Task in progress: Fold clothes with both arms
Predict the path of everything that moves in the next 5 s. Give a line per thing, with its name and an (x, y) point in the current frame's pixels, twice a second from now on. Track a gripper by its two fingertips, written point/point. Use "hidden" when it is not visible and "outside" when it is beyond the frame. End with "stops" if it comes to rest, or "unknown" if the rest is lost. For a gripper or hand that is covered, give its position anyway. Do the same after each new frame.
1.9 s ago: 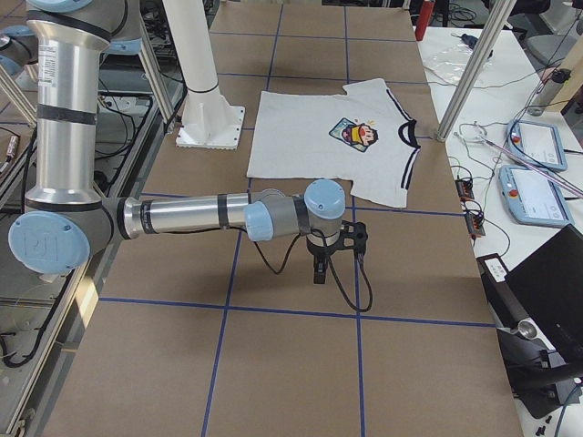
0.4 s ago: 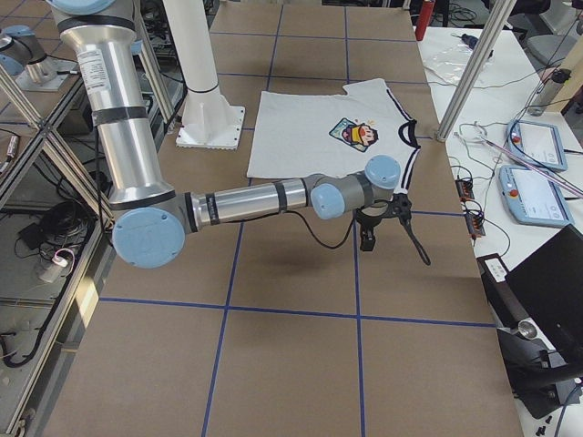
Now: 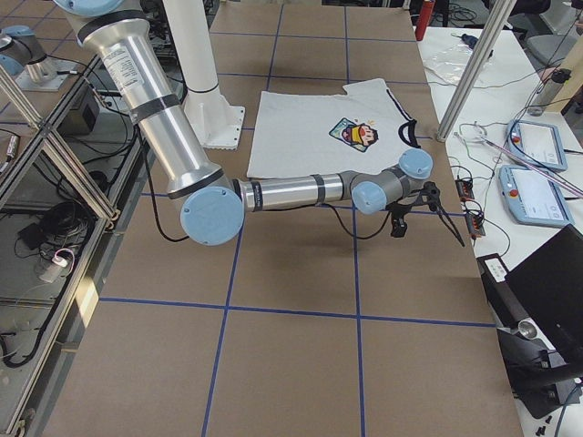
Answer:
robot's left gripper: outside/(328, 4) outside/(327, 4) outside/(327, 4) outside/(327, 4) outside/(327, 4) outside/(327, 4) outside/(328, 3) outside/(329, 3) (347, 17)/(342, 24) (355, 49)/(352, 54) (374, 68)/(375, 74)
robot's right gripper: (388, 210)/(393, 234) (401, 199)/(403, 221) (406, 192)/(402, 212) (406, 198)/(403, 213) (406, 204)/(405, 207) (403, 179)/(403, 179) (399, 153)/(399, 153) (403, 157)/(403, 158) (396, 146)/(395, 160) (380, 155)/(377, 175) (364, 169)/(360, 192)

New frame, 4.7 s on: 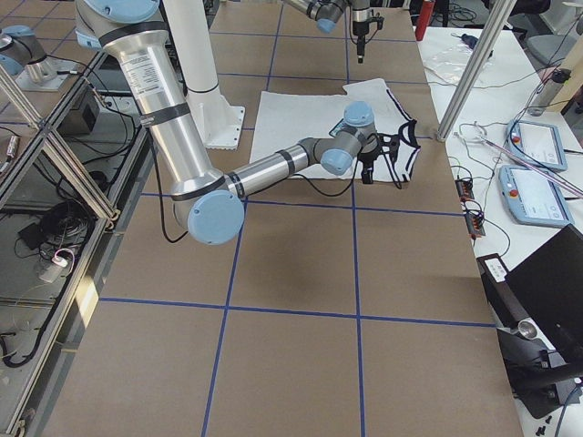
robot's left gripper: (362, 57)/(360, 63) (379, 71)/(380, 77) (382, 76)/(382, 80) (382, 79)/(382, 82) (384, 81)/(384, 81) (383, 87)/(383, 87) (391, 99)/(391, 99) (395, 97)/(396, 99) (371, 90)/(372, 93) (342, 82)/(343, 83) (324, 83)/(326, 84)
robot's right gripper: (373, 161)/(370, 183) (362, 171)/(358, 193) (360, 171)/(356, 194) (360, 171)/(356, 193) (360, 170)/(356, 193) (360, 171)/(356, 193) (362, 172)/(358, 195) (362, 169)/(357, 191) (338, 150)/(328, 170) (284, 158)/(272, 175) (258, 166)/(245, 181)

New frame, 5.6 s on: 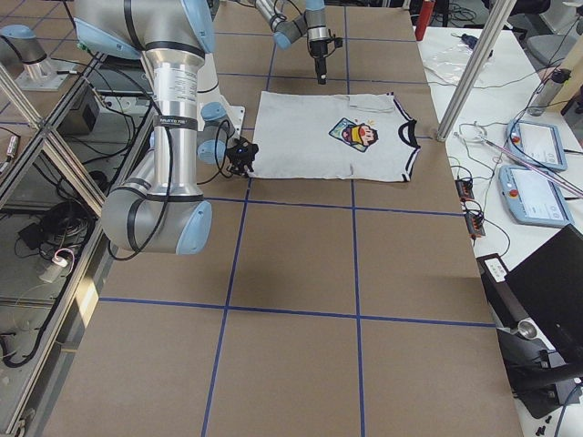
robot's left gripper: (321, 84)/(323, 85) (307, 82)/(310, 83) (267, 91)/(270, 97) (256, 88)/(259, 96) (257, 89)/(260, 96) (259, 89)/(262, 96) (260, 90)/(262, 96) (262, 92)/(263, 96) (264, 93)/(264, 93) (261, 82)/(261, 82) (262, 70)/(263, 70)
robot's right gripper: (252, 171)/(247, 177) (250, 171)/(250, 171) (249, 168)/(249, 169) (249, 168)/(249, 168) (249, 168)/(249, 169) (250, 169)/(249, 169) (250, 169)/(250, 169) (250, 169)/(249, 170) (250, 169)/(249, 169) (244, 161)/(244, 161) (249, 150)/(248, 150)

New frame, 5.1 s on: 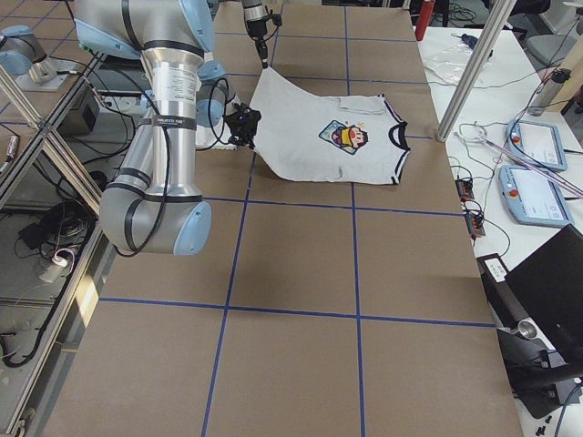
white printed t-shirt: (326, 134) (339, 138) (351, 139) (359, 139) (362, 140) (364, 140) (365, 140) (365, 140) (365, 140) (364, 141) (356, 143)
robot's left gripper: (267, 69)/(267, 69) (308, 74)/(308, 74) (349, 81)/(349, 81) (370, 83)/(370, 83) (376, 88)/(376, 88) (377, 88)/(377, 88) (378, 83)/(380, 87) stops
robot's right gripper: (254, 148)/(253, 148) (295, 148)/(295, 148) (344, 155)/(344, 155) (386, 162)/(386, 162) (402, 170)/(402, 170) (403, 171)/(403, 172) (399, 159)/(392, 170) (366, 167)/(355, 180) (347, 171)/(334, 184) (338, 175)/(326, 187) (334, 176)/(329, 182)

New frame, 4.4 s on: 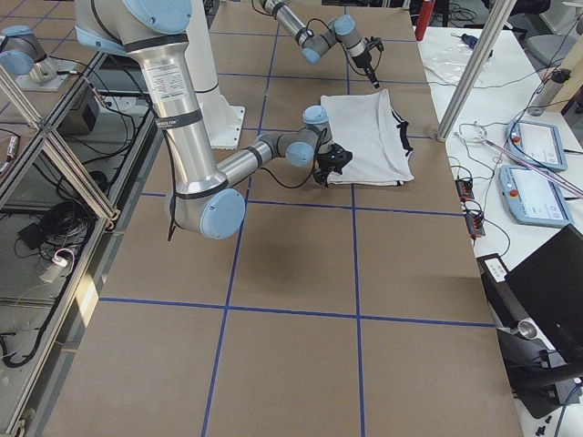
white printed t-shirt: (365, 140) (357, 143) (349, 146) (341, 148) (309, 153) (295, 155) (286, 156) (286, 155) (289, 152) (292, 149) (303, 145)
robot's left gripper: (376, 83)/(378, 88) (375, 83)/(377, 88) (374, 83)/(376, 88) (361, 80)/(362, 85) (322, 85)/(324, 89) (297, 89)/(302, 93) (292, 97)/(296, 102) (294, 104)/(297, 108) (295, 106)/(298, 109) (306, 104)/(306, 104) (355, 96)/(355, 96)
robot's right gripper: (340, 175)/(327, 186) (335, 175)/(328, 183) (329, 175)/(328, 176) (289, 164)/(289, 164) (243, 155)/(243, 155) (220, 153)/(220, 153) (237, 146)/(227, 154) (255, 146)/(238, 158) (258, 146)/(241, 158) (260, 144)/(242, 157) (268, 135)/(250, 148)

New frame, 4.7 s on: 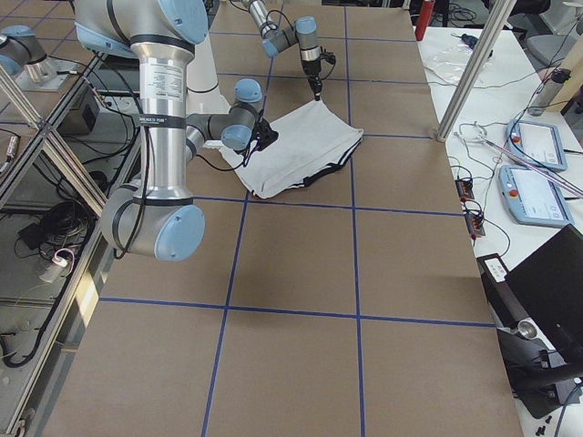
white printed t-shirt: (292, 148) (309, 144) (326, 139) (338, 136) stops
robot's left gripper: (318, 101)/(318, 101) (373, 95)/(373, 95) (389, 94)/(391, 95) (377, 88)/(382, 89) (365, 79)/(369, 79) stops
robot's right gripper: (262, 142)/(244, 154) (272, 132)/(255, 145) (288, 126)/(271, 140) (299, 129)/(286, 145) (288, 131)/(288, 146) (284, 140)/(287, 146) (283, 143)/(287, 150) (284, 146)/(287, 150) (283, 149)/(283, 149) (281, 147)/(281, 147) (280, 154)/(280, 154)

